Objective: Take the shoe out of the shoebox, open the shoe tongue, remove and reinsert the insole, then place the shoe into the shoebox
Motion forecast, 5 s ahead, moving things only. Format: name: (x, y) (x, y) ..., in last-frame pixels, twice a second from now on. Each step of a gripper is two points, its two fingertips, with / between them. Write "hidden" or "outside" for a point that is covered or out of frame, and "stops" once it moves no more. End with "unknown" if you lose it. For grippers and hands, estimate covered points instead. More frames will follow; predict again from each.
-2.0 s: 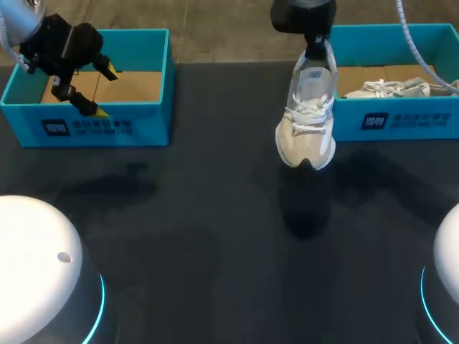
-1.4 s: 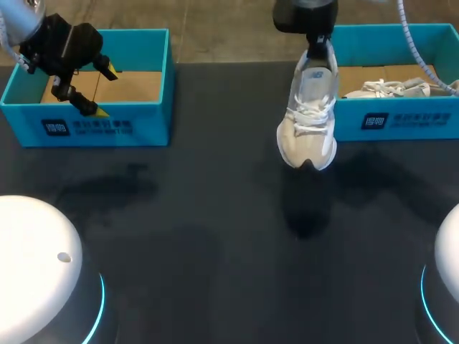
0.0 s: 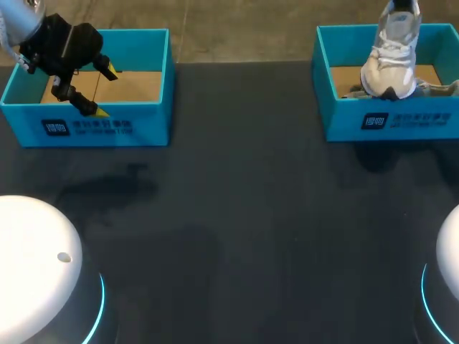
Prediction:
white sneaker: (393, 49) (389, 41) (385, 40) (385, 37) (388, 28) (394, 16) (396, 18) (398, 24) (399, 34) (398, 42) (398, 48)
robot's right gripper: (406, 10)/(408, 6) (415, 6)/(417, 3) (425, 10)/(428, 7) (420, 12)/(423, 9) (434, 10)/(439, 8) (450, 8)/(455, 6) (453, 11)/(458, 9) (456, 19)/outside (456, 29)/outside (455, 37)/outside (455, 42)/outside

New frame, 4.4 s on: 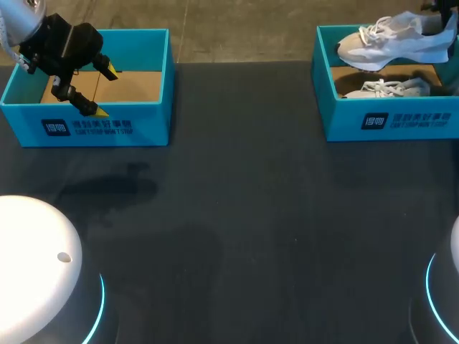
white sneaker: (398, 40) (398, 48) (398, 50) (397, 47) (396, 47) (395, 49) (392, 55) (390, 60) (389, 62) (389, 65) (390, 66)
robot's right gripper: (455, 35)/outside (455, 42)/outside (456, 43)/outside (451, 40)/(457, 39) (451, 38)/(456, 37) (449, 44)/(454, 43) (445, 50)/(450, 49) (442, 54)/(447, 54) (441, 61)/(446, 60) (439, 62)/(446, 61) (435, 59)/(449, 57)

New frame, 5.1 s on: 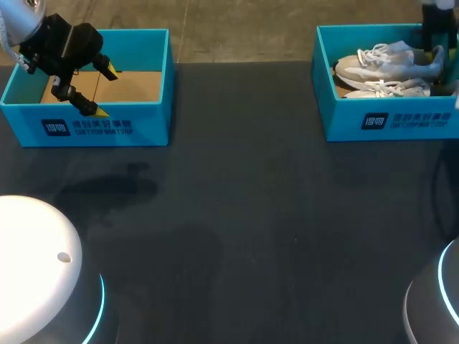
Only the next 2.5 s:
robot's left gripper: (114, 81)/(106, 115) (112, 68)/(114, 99) (108, 58)/(127, 80) (98, 78)/(131, 88) (93, 92)/(132, 88) (102, 94)/(140, 92)
robot's right gripper: (434, 58)/(449, 56) (433, 52)/(449, 50) (433, 47)/(454, 43) (433, 54)/outside (425, 65)/(457, 62) (415, 83)/(454, 80)

